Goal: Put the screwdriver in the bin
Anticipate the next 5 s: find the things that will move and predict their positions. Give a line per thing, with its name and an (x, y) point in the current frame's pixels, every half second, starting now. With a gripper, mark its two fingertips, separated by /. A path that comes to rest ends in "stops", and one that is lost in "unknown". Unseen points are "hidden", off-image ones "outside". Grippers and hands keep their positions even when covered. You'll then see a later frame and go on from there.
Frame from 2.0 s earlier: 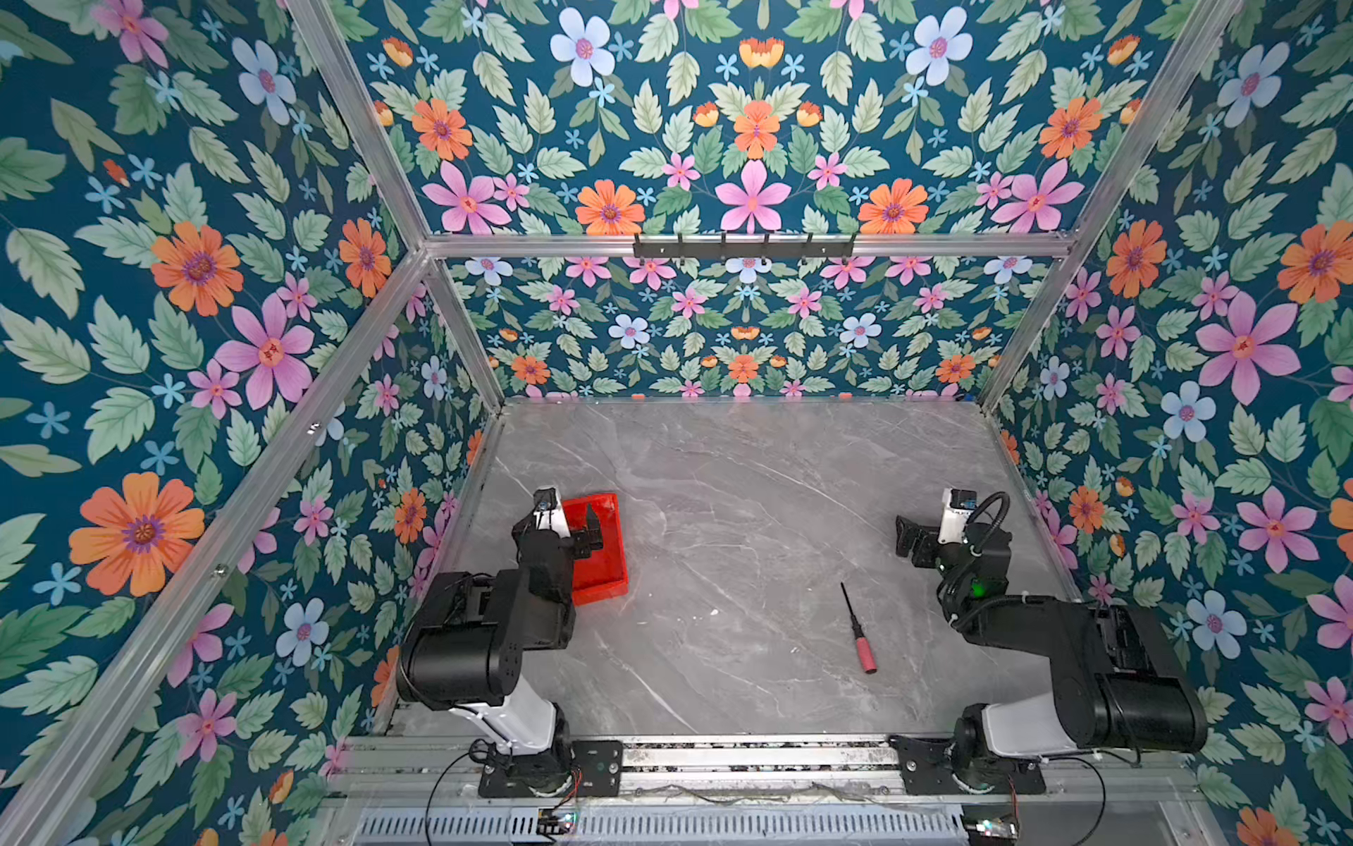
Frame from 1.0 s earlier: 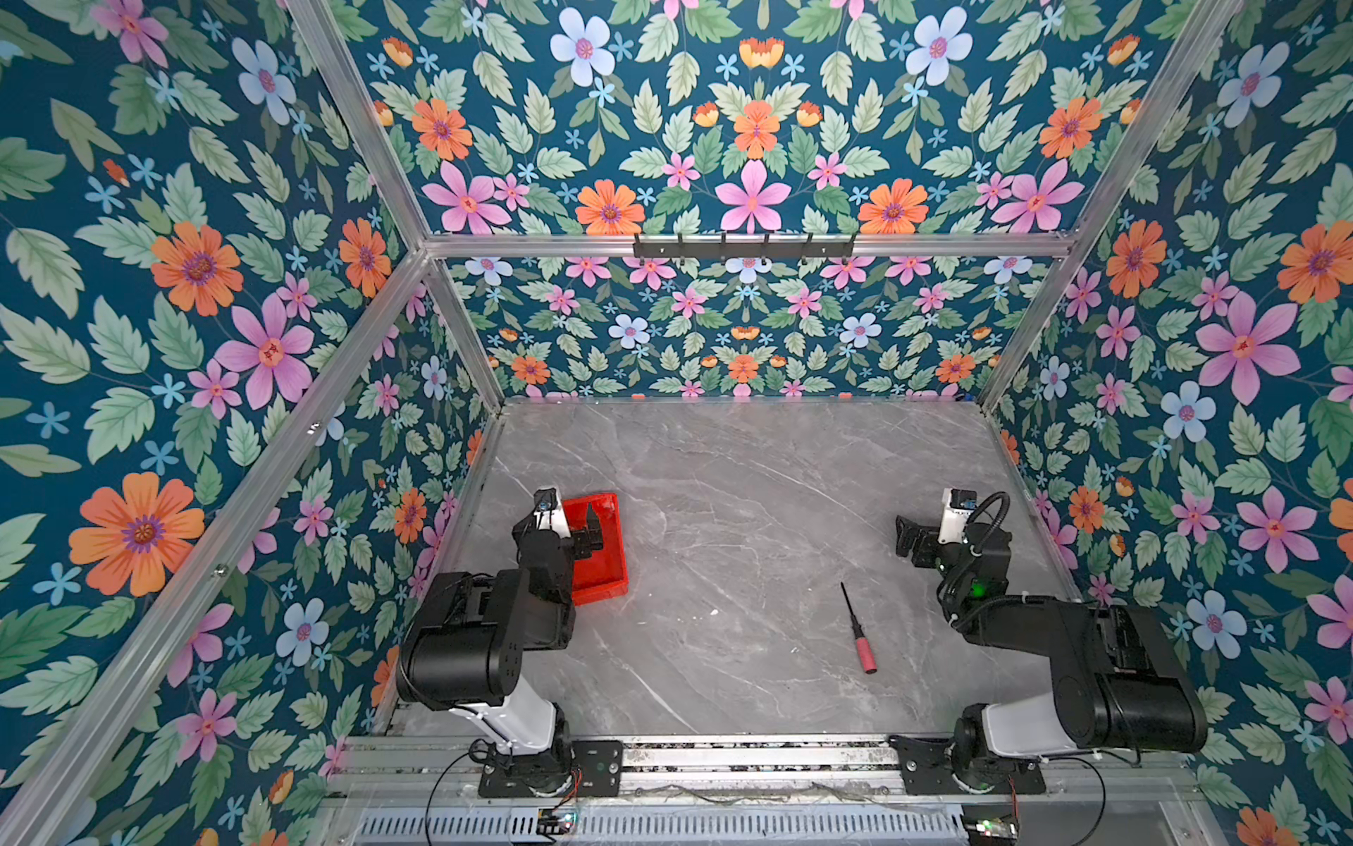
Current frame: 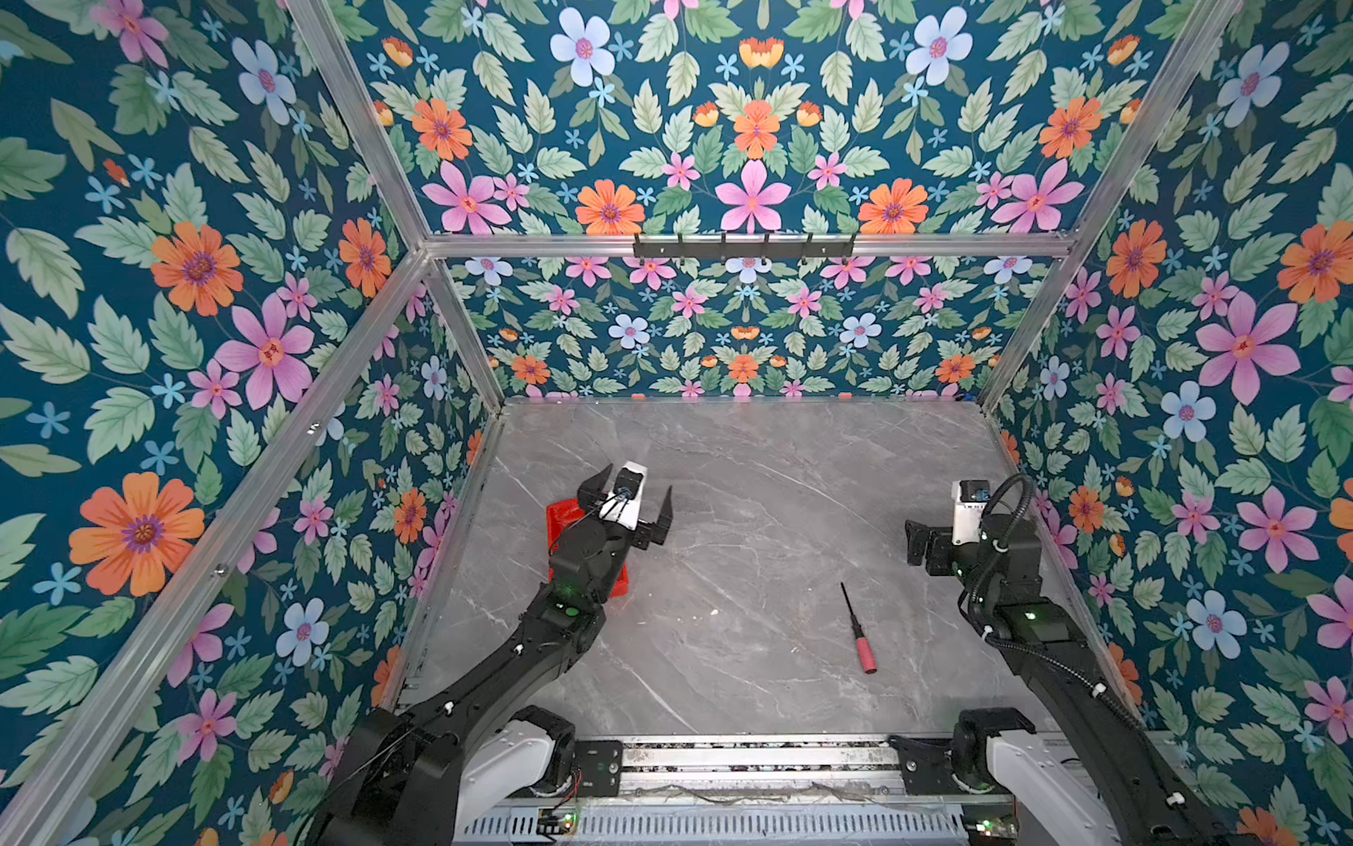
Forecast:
red-handled screwdriver: (858, 632) (858, 632) (858, 632) (858, 632) (858, 632) (854, 603) (846, 554) (816, 518) (810, 508) (810, 508) (778, 495)
robot's left gripper: (615, 467)/(670, 489) (714, 516)/(747, 568) (767, 582)/(782, 646) (770, 588)/(785, 652) (768, 589)/(783, 653) (768, 580)/(791, 640) (779, 544)/(814, 590) (787, 528)/(821, 564) (799, 533)/(818, 553) (805, 538)/(809, 543) (776, 526)/(783, 532)
robot's right gripper: (906, 523)/(964, 523) (852, 559)/(907, 560) (840, 613)/(895, 619) (841, 635)/(872, 637) (854, 633)/(859, 634) (855, 612)/(861, 613) (840, 555)/(846, 555) (811, 524)/(815, 522) (804, 515)/(808, 512) (803, 516)/(807, 514) (788, 528)/(816, 507)

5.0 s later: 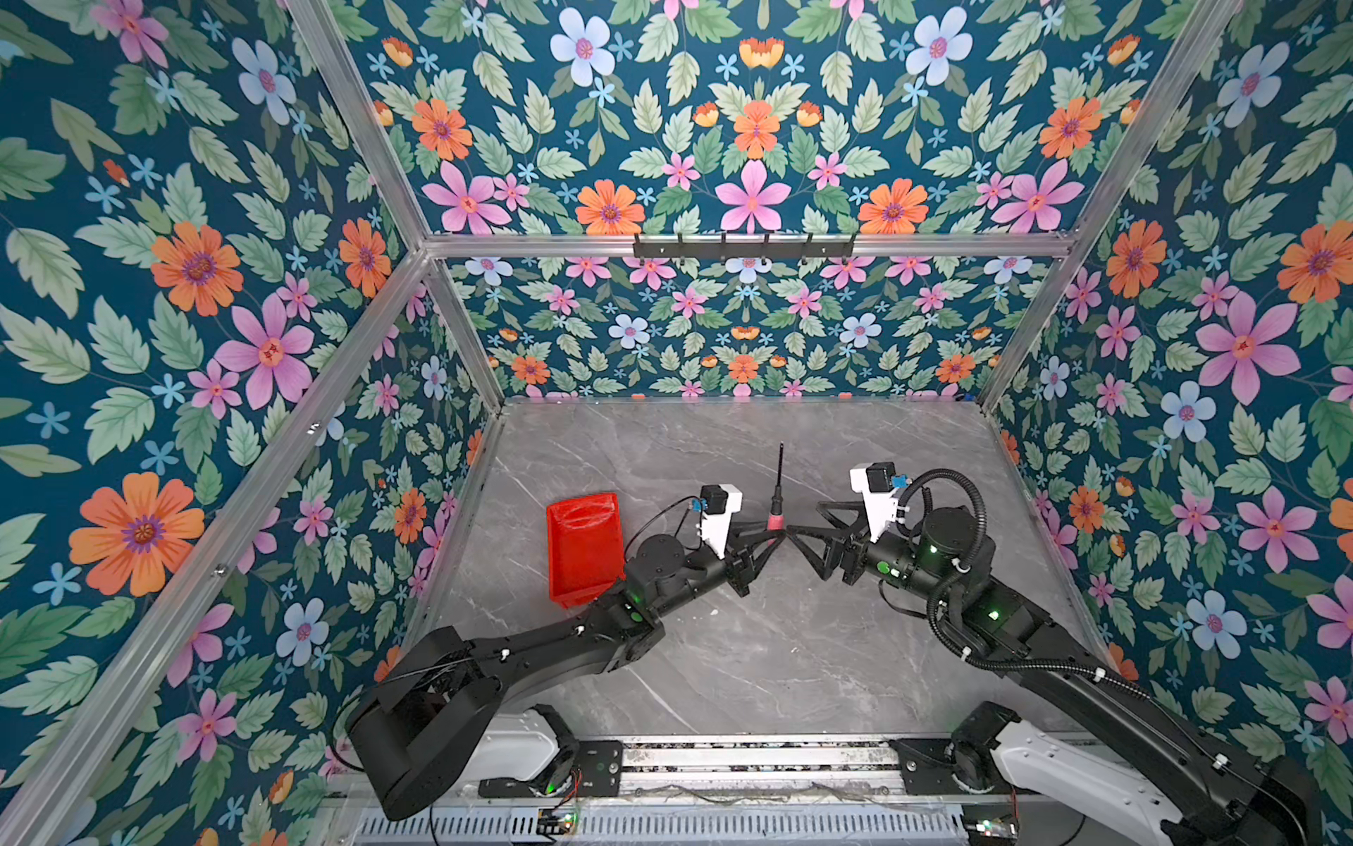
red-handled screwdriver: (778, 495) (722, 485) (640, 502) (598, 514) hidden hidden hidden (575, 563) (575, 563) (575, 563) hidden
robot's left gripper: (776, 526)/(783, 532) (721, 516)/(731, 519) (633, 534)/(644, 532) (594, 558)/(605, 556) (589, 575)/(600, 573) (593, 582)/(603, 579) (582, 576)/(608, 568) (567, 544)/(614, 531) (546, 513)/(599, 500) (528, 525)/(584, 521) (532, 516)/(585, 512)
robot's right gripper: (788, 528)/(816, 507) (762, 543)/(793, 508) (731, 547)/(760, 503) (716, 568)/(741, 514) (704, 574)/(727, 516) (707, 574)/(731, 517) (709, 574)/(734, 518) (716, 570)/(743, 516) (792, 507)/(838, 478) (887, 514)/(940, 513) (906, 526)/(958, 532)

